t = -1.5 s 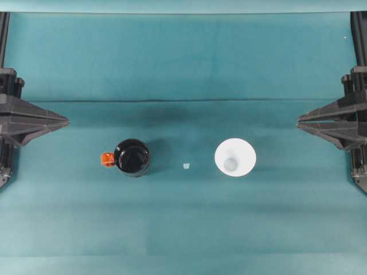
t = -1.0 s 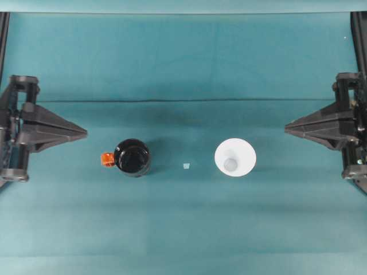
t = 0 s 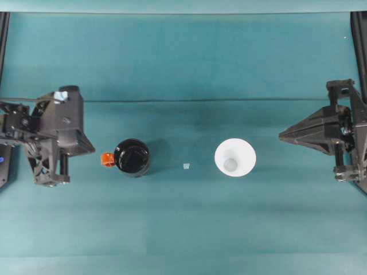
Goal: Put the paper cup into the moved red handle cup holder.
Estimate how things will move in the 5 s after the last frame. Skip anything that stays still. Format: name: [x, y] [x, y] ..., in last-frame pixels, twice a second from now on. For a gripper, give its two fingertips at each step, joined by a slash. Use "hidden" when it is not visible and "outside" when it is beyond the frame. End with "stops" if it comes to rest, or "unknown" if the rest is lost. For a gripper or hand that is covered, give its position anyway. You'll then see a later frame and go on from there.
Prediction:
black cup holder with red handle: [129, 158] [129, 158] [129, 158] [129, 158] [129, 158] [129, 158] [132, 162] [152, 160] [176, 158] [183, 158] [184, 158]
robot's left gripper: [98, 150]/[98, 151] [102, 152]/[102, 154] [110, 138]/[111, 172] [114, 143]/[116, 176] [119, 145]/[120, 178] [119, 146]/[120, 177] [120, 163]/[119, 173] [139, 158]/[139, 168] [165, 155]/[164, 164] [174, 156]/[173, 166] [173, 158]/[173, 167]

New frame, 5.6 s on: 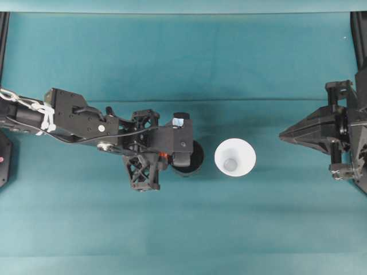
robot's left gripper: [172, 158]/[172, 167] [174, 152]/[174, 173] [174, 147]/[173, 177] [143, 126]/[143, 159] [113, 123]/[111, 158] [109, 122]/[107, 157] [106, 124]/[104, 159] [103, 124]/[102, 158] stops
robot's right gripper: [281, 135]/[281, 135] [282, 135]/[282, 135] [282, 135]/[282, 135] [282, 135]/[282, 135] [282, 131]/[282, 130] [270, 148]/[277, 114] [240, 143]/[254, 109] [235, 152]/[249, 121] [233, 155]/[245, 129] [235, 149]/[235, 149] [238, 150]/[238, 150]

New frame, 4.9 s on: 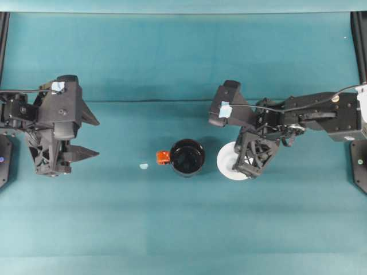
white paper cup: [237, 161] [239, 150] [213, 143] [195, 143] [188, 147] [187, 152] [186, 154] [187, 152] stops
robot's right gripper: [236, 150]/[237, 150] [236, 136]/[236, 136] [210, 127]/[210, 127] [194, 129]/[194, 129] [190, 134]/[190, 134] [189, 140]/[189, 140] [188, 141]/[188, 141] [186, 149]/[191, 137] [175, 160]/[187, 130] [173, 160]/[186, 130] [174, 150]/[186, 116]

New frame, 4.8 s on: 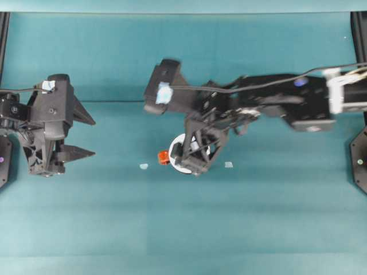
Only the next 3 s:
robot's left gripper: [98, 123]/[97, 157] [98, 123]/[97, 157] [97, 122]/[96, 156] [95, 120]/[94, 155] [91, 120]/[88, 157] stops
robot's right gripper: [172, 155]/[184, 123] [186, 148]/[196, 113] [209, 145]/[215, 107] [235, 145]/[239, 108] [248, 144]/[252, 105] [263, 143]/[265, 104] [265, 145]/[268, 106]

